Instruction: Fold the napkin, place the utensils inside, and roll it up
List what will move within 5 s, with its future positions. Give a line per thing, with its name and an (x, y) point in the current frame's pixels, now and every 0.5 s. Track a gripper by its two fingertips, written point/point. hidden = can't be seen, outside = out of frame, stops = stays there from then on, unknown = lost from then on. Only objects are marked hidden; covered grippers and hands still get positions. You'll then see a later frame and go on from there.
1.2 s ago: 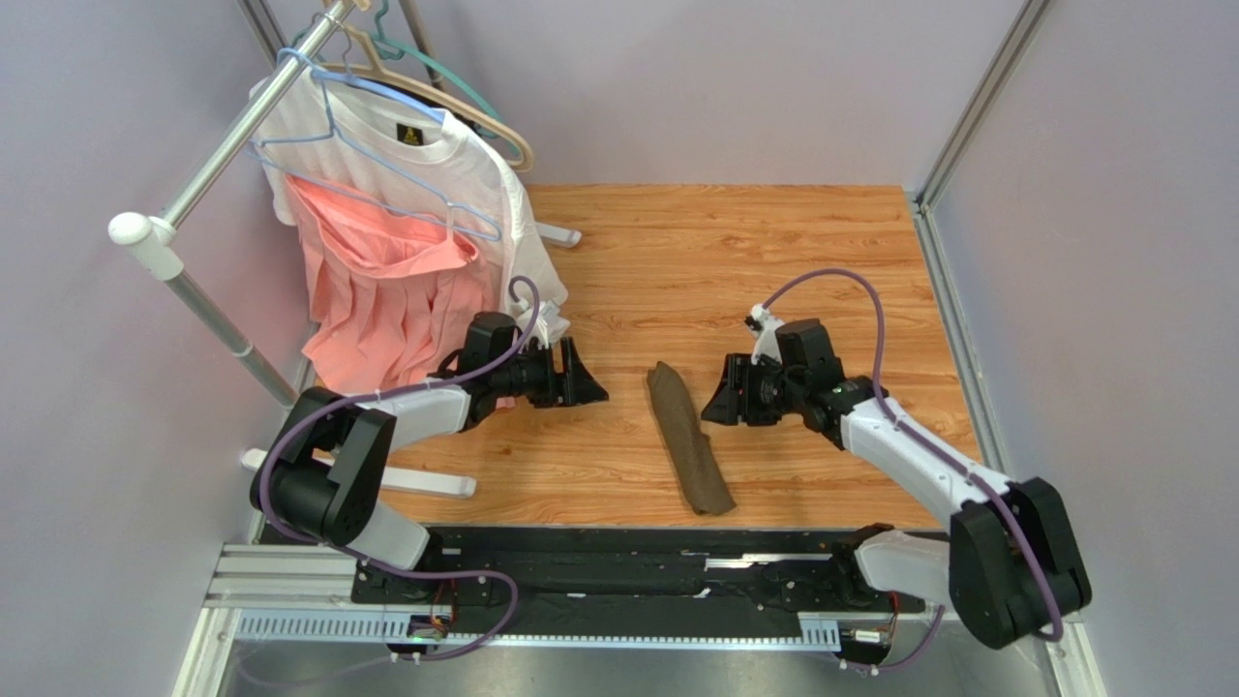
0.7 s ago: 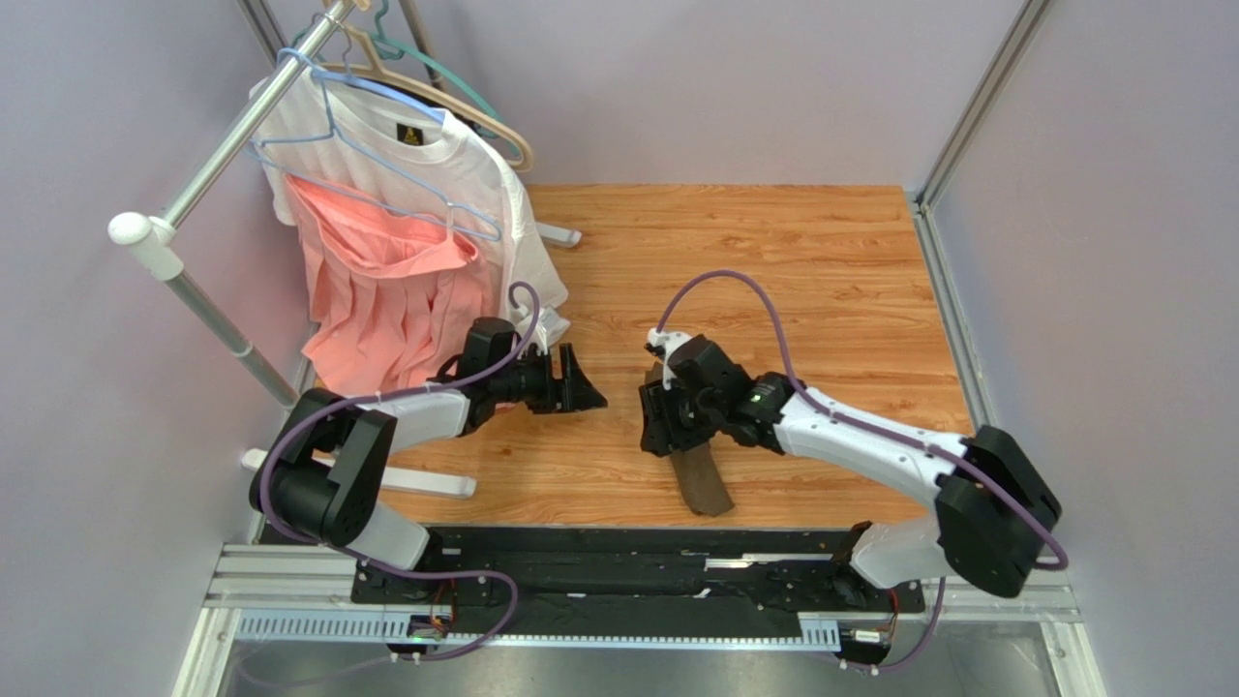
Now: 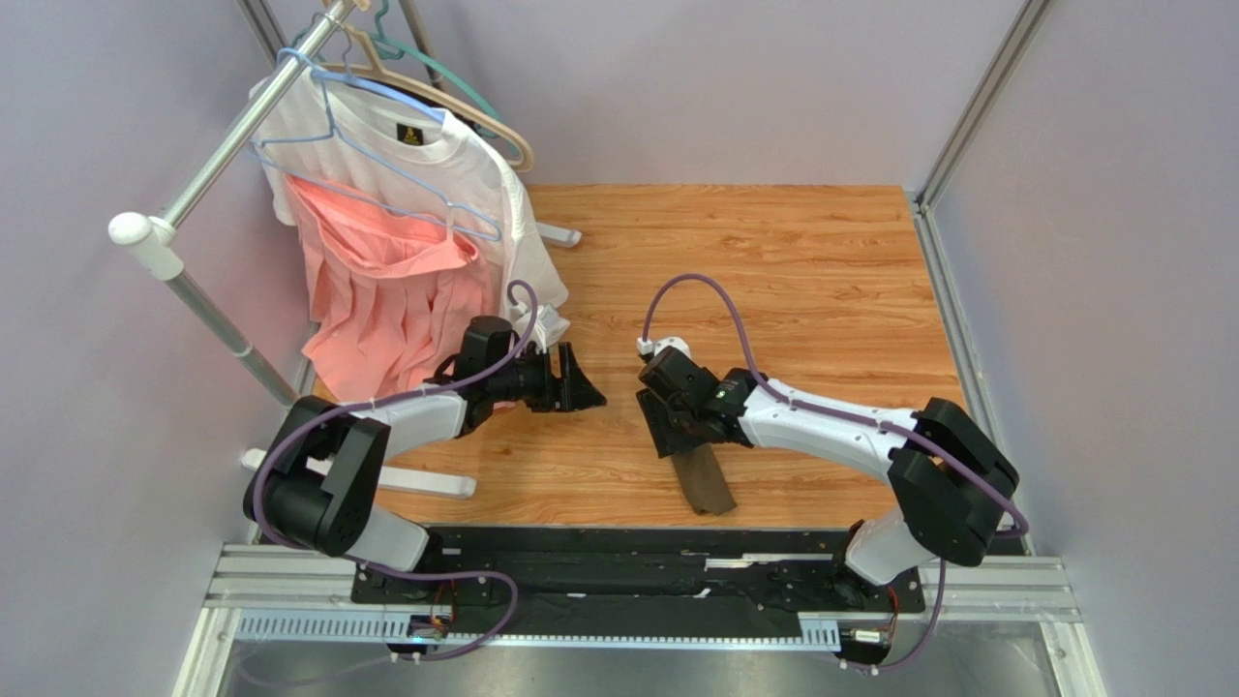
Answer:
rolled brown napkin: (691, 440) (699, 440) (697, 438) (682, 451) (678, 451) (696, 435) (704, 421) (711, 412) stops
robot's right gripper: (660, 445)/(685, 435) (671, 449)/(697, 438) (683, 444)/(686, 443) (666, 454)/(667, 453) (661, 452)/(662, 452) (680, 435)/(681, 435) (691, 416)/(691, 416) (702, 407)/(703, 407) (698, 403)/(717, 405) (669, 412)/(698, 401) (684, 423)/(708, 412)

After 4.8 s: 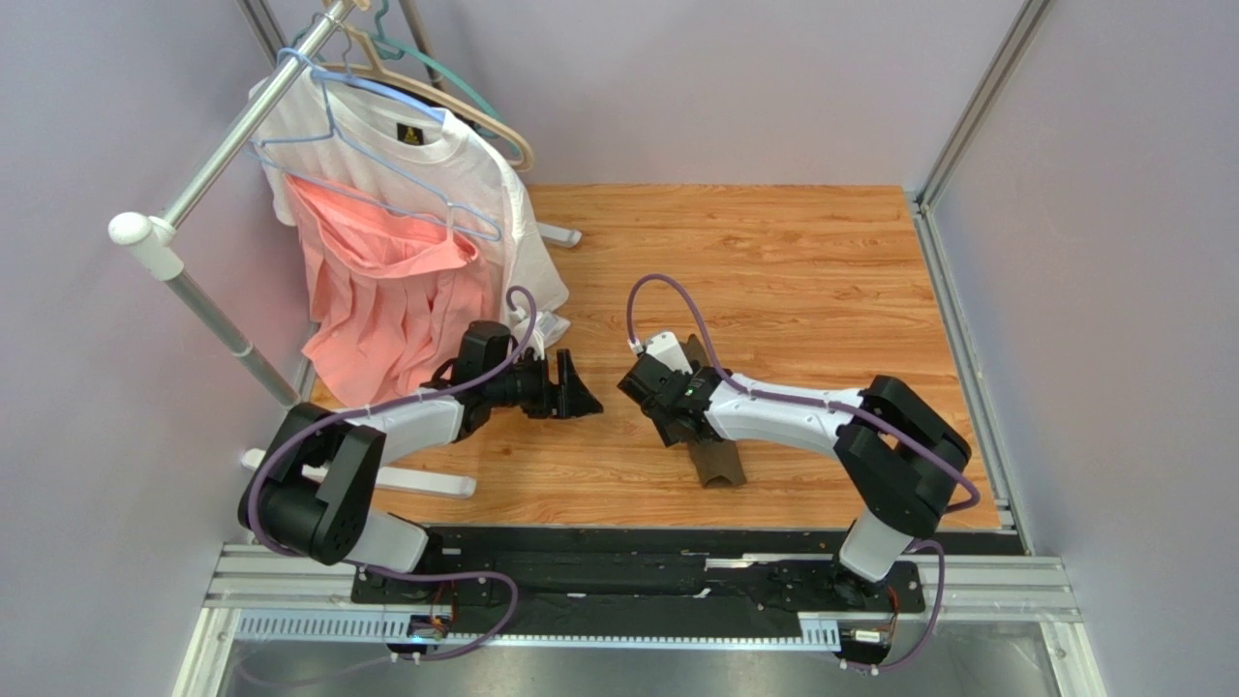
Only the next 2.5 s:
rolled brown napkin: (707, 412) (714, 403) (750, 382) (761, 385) stops
robot's left gripper: (576, 406)/(601, 407) (575, 406)/(599, 406) (575, 407)/(599, 407) (575, 406)/(599, 406) (571, 396)/(596, 400) (469, 321)/(518, 338)
robot's right gripper: (680, 425)/(707, 413) (697, 413)/(716, 405) (734, 389)/(754, 384) (744, 390)/(764, 385) (728, 386)/(762, 377) (786, 328)/(825, 332)

